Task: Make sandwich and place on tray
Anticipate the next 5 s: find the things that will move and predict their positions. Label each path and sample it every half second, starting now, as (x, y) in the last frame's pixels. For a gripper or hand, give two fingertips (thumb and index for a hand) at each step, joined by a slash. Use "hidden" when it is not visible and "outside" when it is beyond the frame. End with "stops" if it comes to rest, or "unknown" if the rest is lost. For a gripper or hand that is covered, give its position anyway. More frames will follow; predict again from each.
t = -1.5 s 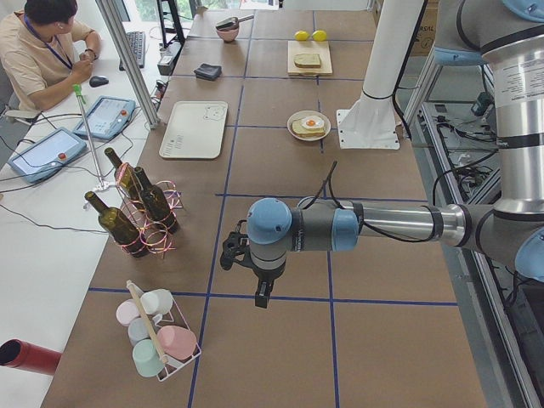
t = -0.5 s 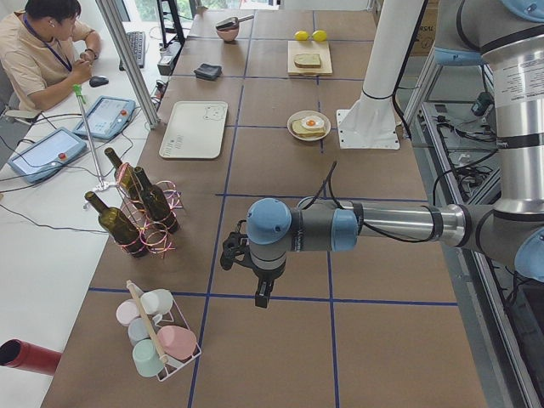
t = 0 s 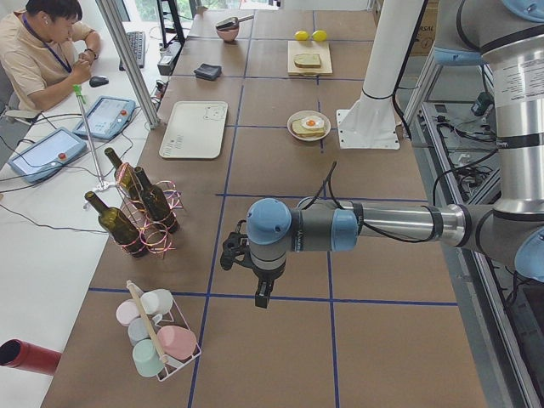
robot's right gripper: (279, 11)/(277, 6) (279, 22)/(275, 17) (291, 42)/(289, 38) (300, 50)/(298, 46) (303, 57)/(301, 53) (305, 60)/(303, 57) (305, 60)/(303, 58) stops

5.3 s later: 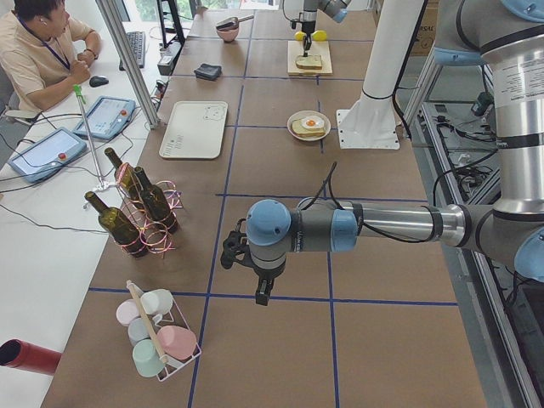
plain bread slice: (309, 62) (307, 66) (305, 70) (301, 86) (302, 100) (308, 111) (312, 120) stops
hand on the left: (82, 60)/(88, 64) (82, 60)/(88, 64) (82, 60)/(88, 64) (82, 60)/(88, 64) (82, 60)/(87, 64) (82, 60)/(87, 63) (82, 59)/(87, 62) (82, 57)/(88, 60) (83, 55)/(89, 57) (86, 58)/(94, 61) (93, 66)/(102, 70)
robot's left gripper: (265, 297)/(274, 266) (265, 297)/(274, 266) (265, 297)/(274, 266) (265, 297)/(274, 266) (265, 297)/(274, 266) (265, 297)/(274, 266) (265, 297)/(274, 266) (265, 297)/(274, 266) (265, 296)/(273, 265) (249, 284)/(261, 254) (217, 261)/(235, 234)
robot's right gripper: (306, 61)/(306, 61) (307, 61)/(307, 61) (300, 68)/(300, 68) (292, 84)/(292, 84) (305, 108)/(304, 108) (309, 115)/(309, 115) (308, 116)/(308, 116) (307, 115)/(305, 115) (293, 103)/(290, 101) (268, 83)/(266, 77) (261, 45)/(256, 38)

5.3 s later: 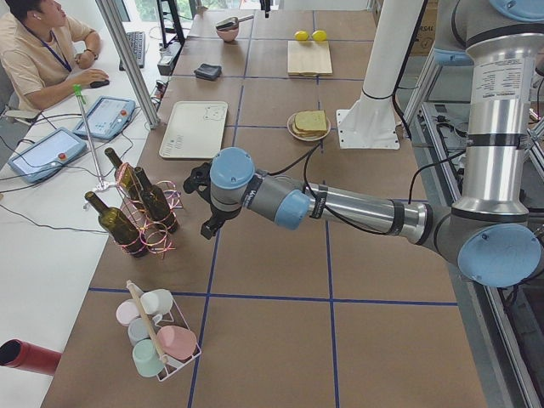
hand on the left: (97, 71)/(108, 76) (98, 71)/(109, 76) (93, 68)/(102, 72) (85, 63)/(91, 66) stops
robot's left gripper: (213, 235)/(234, 212) (245, 181)/(257, 160) (285, 150)/(287, 129) (301, 140)/(301, 123) (304, 140)/(303, 131) (306, 143)/(306, 134) (310, 143)/(310, 136) stops
robot's right gripper: (267, 24)/(263, 17) (281, 11)/(277, 4) stops

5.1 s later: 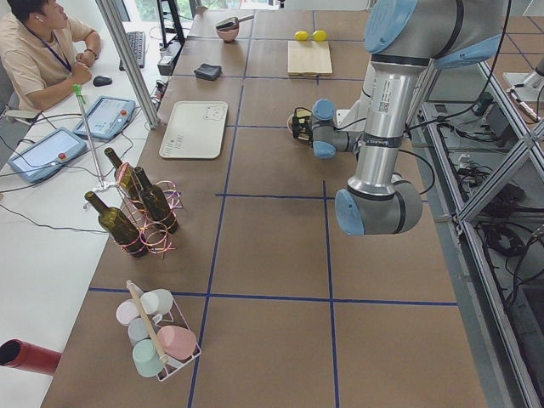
plain bread slice: (310, 121) (309, 118) (299, 115) (272, 115) (242, 116) (213, 117) (202, 118) stops
white plate with bread and fried egg: (309, 126) (309, 122) (298, 119) (271, 120) (241, 120) (213, 121) (202, 120) (196, 121) stops
robot's left gripper: (311, 142)/(311, 140) (311, 139)/(311, 138) (304, 136)/(304, 135) (280, 136)/(280, 135) (242, 137)/(242, 136) (214, 135)/(214, 135) (200, 132)/(200, 131) (196, 134)/(197, 132) (192, 137)/(196, 122) (204, 132)/(210, 116) (211, 154)/(223, 138)

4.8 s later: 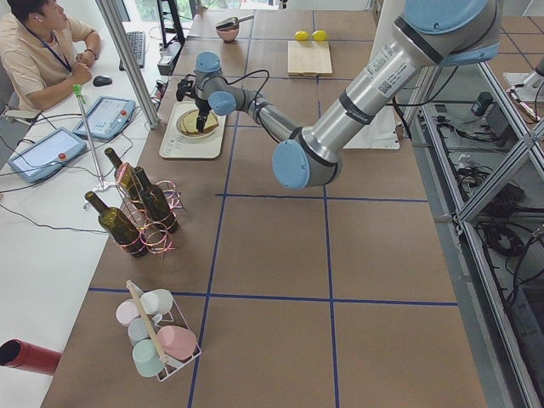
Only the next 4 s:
robot's left gripper: (213, 140)/(222, 124) (205, 186)/(221, 169) (239, 265)/(249, 239) (266, 296)/(272, 266) stops

